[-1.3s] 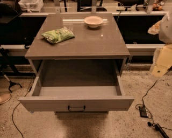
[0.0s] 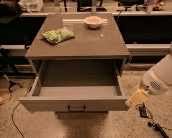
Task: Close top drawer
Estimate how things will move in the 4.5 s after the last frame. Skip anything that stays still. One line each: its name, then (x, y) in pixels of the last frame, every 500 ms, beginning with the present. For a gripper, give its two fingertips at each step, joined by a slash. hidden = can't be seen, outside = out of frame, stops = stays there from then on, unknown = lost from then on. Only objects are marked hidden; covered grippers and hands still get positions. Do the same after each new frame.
gray drawer with black handle: (78, 84) (78, 84) (78, 82) (78, 80) (78, 80) (78, 74) (78, 68) (78, 67) stops
robot gripper with yellow fingers: (128, 106)/(127, 102) (122, 118)/(120, 115) (113, 119)/(111, 116) (107, 113)/(105, 110) (109, 105)/(107, 102) (109, 97)/(107, 94) (108, 87)/(106, 84) (105, 80)/(103, 77) (107, 82)/(106, 78) (111, 86)/(110, 82)

